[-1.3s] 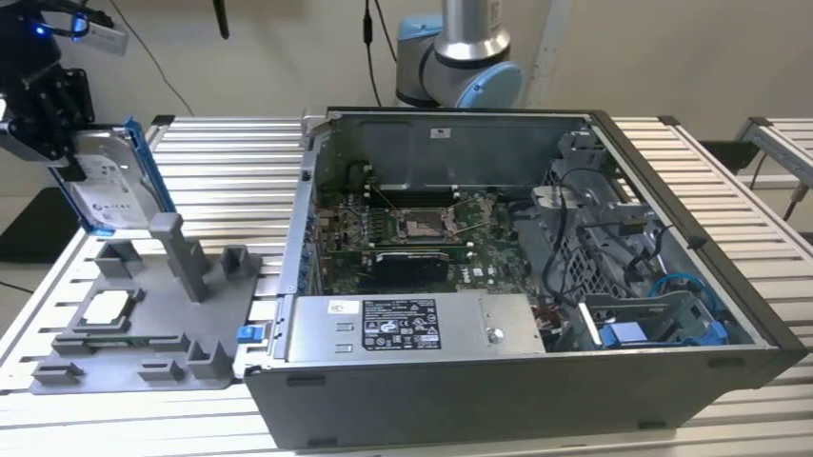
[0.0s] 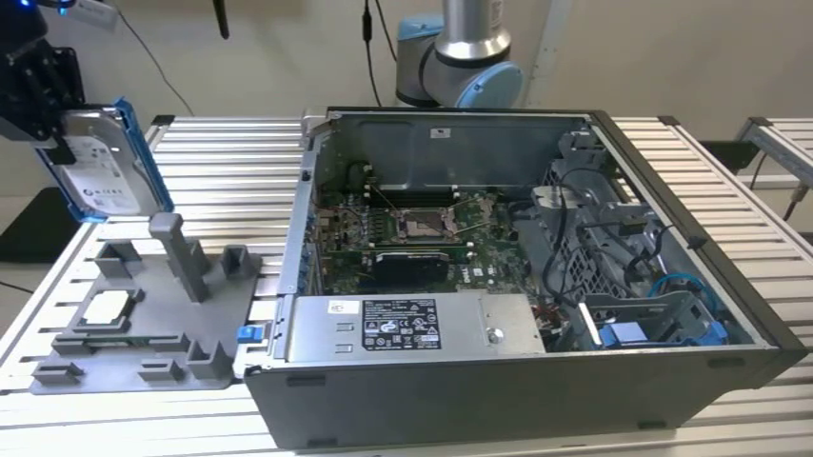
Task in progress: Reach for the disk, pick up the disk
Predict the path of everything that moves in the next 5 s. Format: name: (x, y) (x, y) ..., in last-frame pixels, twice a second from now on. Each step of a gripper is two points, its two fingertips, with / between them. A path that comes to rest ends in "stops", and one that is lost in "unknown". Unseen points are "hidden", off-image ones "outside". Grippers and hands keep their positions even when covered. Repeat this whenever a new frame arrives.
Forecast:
hard disk in blue caddy: (99, 165) (94, 156) (88, 148) (82, 137) (71, 119) (61, 101) (50, 84) (42, 71) (35, 59) (28, 47) (28, 47)
gripper: (76, 156)/(76, 156) (72, 150)/(72, 150) (67, 141)/(67, 141) (61, 131)/(61, 131) (50, 114)/(50, 114) (37, 93)/(37, 93) (23, 70)/(23, 70) (7, 45)/(7, 45) outside stops

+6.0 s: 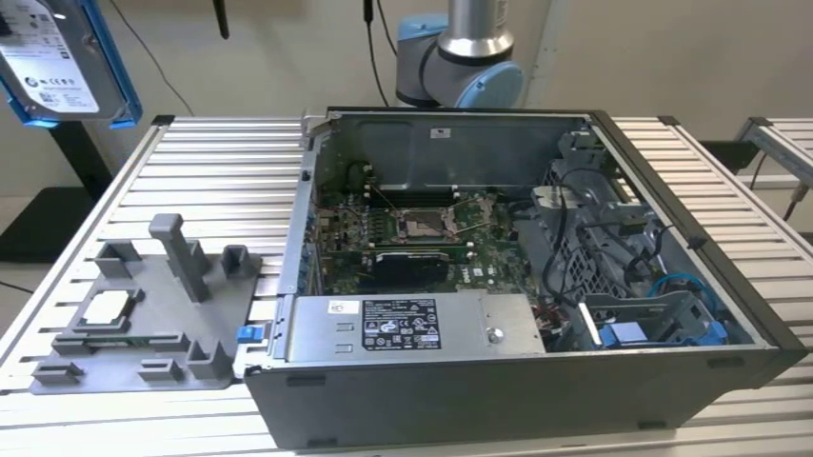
hard disk in blue caddy: (42, 47) (55, 47) (67, 47) (80, 47) (93, 47) (106, 47) (116, 47) (128, 47) (139, 47) (150, 47) (161, 47)
gripper: (13, 29)/(13, 29) (27, 29)/(27, 29) (43, 30)/(43, 30) (56, 30)/(56, 30) (68, 30)/(68, 30) (79, 31)/(79, 31) (91, 31)/(91, 31) (103, 31)/(103, 31) (113, 31)/(113, 31) (124, 31)/(124, 31) (135, 31)/(135, 31)

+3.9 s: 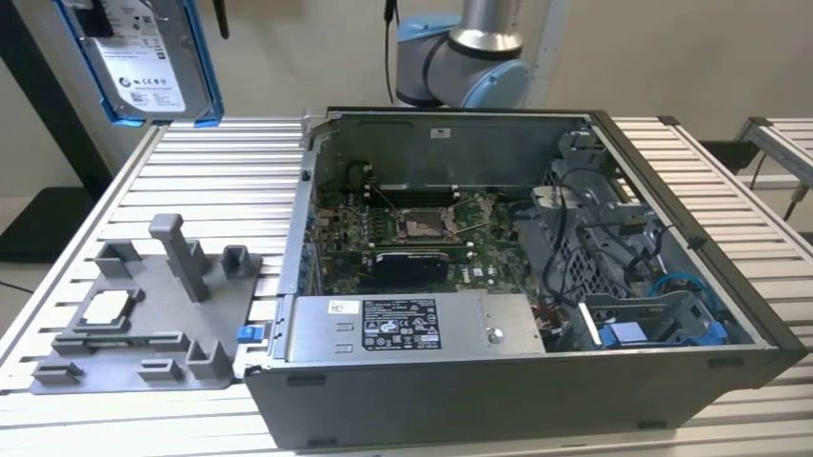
hard disk in blue caddy: (137, 47) (148, 47) (159, 47) (170, 47) (181, 47) (192, 47) (203, 47) (215, 47) (227, 47) (239, 47) (252, 47)
gripper: (111, 31)/(111, 31) (122, 31)/(122, 31) (133, 31)/(133, 31) (144, 31)/(144, 31) (156, 31)/(156, 31) (167, 31)/(167, 31) (179, 31)/(179, 31) (190, 32)/(190, 32) (201, 32)/(201, 32) (212, 32)/(212, 32) (227, 32)/(227, 32)

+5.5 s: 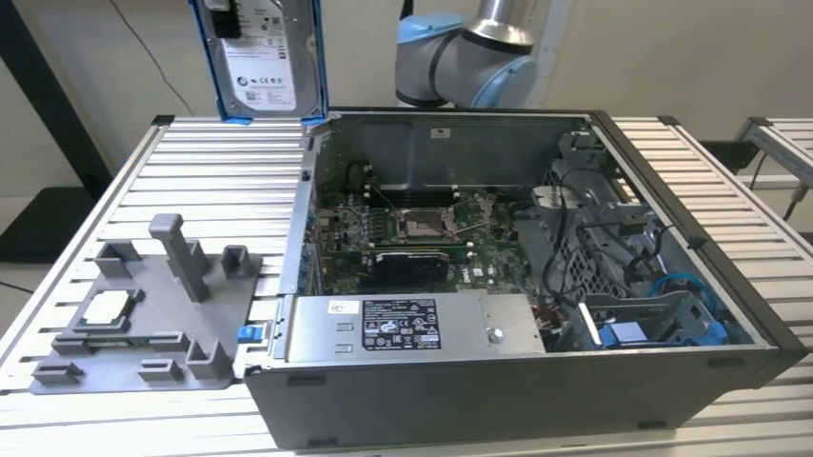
hard disk in blue caddy: (260, 47) (272, 47) (284, 47) (295, 47) (305, 47) (316, 47) (326, 47) (335, 47) (346, 47) (357, 47) (368, 47)
gripper: (237, 32)/(237, 32) (249, 32)/(249, 32) (260, 32)/(260, 32) (272, 32)/(272, 32) (282, 32)/(282, 32) (292, 32)/(292, 32) (302, 32)/(302, 32) (312, 32)/(312, 32) (321, 32)/(321, 32) (331, 32)/(331, 32) (344, 32)/(344, 32)

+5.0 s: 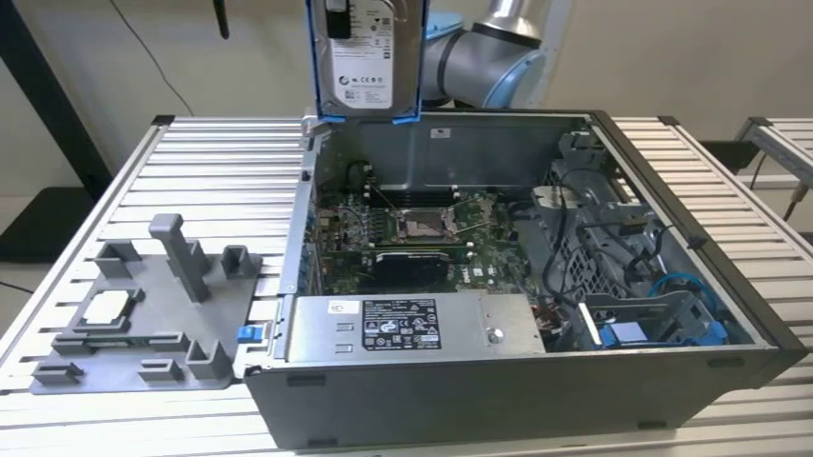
hard disk in blue caddy: (368, 47) (381, 47) (391, 47) (400, 47) (412, 47) (421, 47) (430, 47) (439, 47) (446, 47) (455, 47) (464, 47)
gripper: (344, 32)/(344, 32) (357, 32)/(357, 32) (368, 32)/(368, 32) (379, 32)/(379, 32) (388, 32)/(388, 32) (398, 32)/(398, 32) (407, 32)/(407, 32) (415, 32)/(415, 32) (423, 32)/(423, 32) (431, 32)/(431, 32) (440, 31)/(440, 31)

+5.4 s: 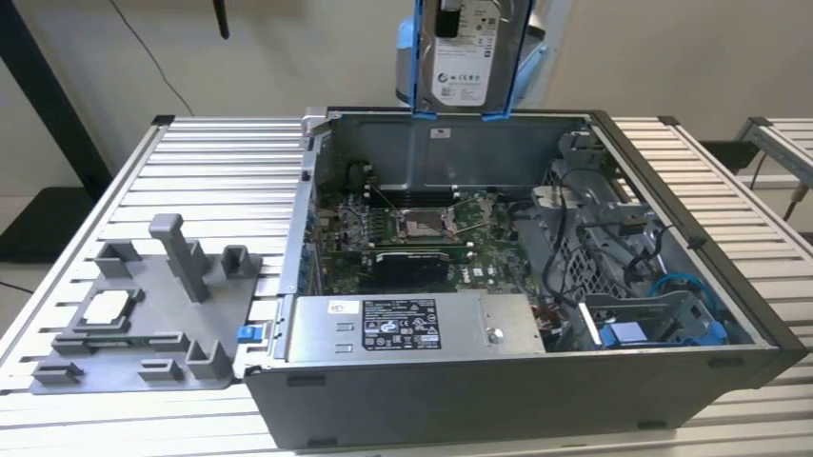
hard disk in blue caddy: (471, 47) (480, 47) (488, 47) (497, 47) (506, 47) (516, 47) (525, 47) (534, 47) (546, 46) (557, 46) (565, 46)
gripper: (447, 31)/(447, 31) (457, 31)/(457, 31) (466, 31)/(466, 31) (475, 31)/(475, 31) (484, 31)/(484, 31) (493, 31)/(493, 31) (503, 31)/(503, 31) (512, 31)/(512, 31) (523, 30)/(523, 30) (536, 30)/(536, 30) (550, 30)/(550, 30)

